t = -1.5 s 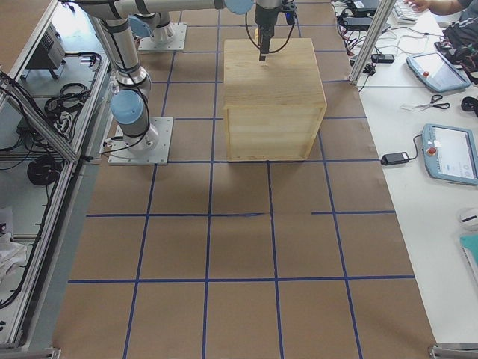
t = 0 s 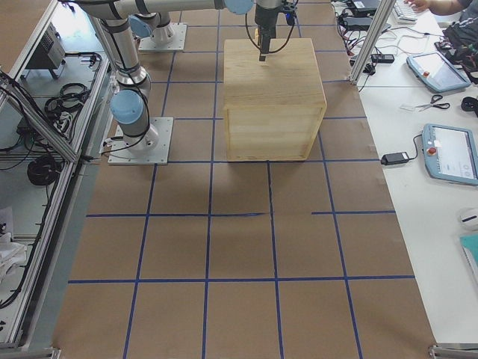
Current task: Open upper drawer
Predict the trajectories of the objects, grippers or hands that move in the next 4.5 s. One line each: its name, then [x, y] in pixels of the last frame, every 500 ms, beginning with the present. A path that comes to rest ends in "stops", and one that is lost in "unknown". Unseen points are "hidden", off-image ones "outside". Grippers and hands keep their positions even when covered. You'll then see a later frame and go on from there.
wooden drawer: hidden hidden [266, 50] [265, 46] [265, 41] [265, 38] stops

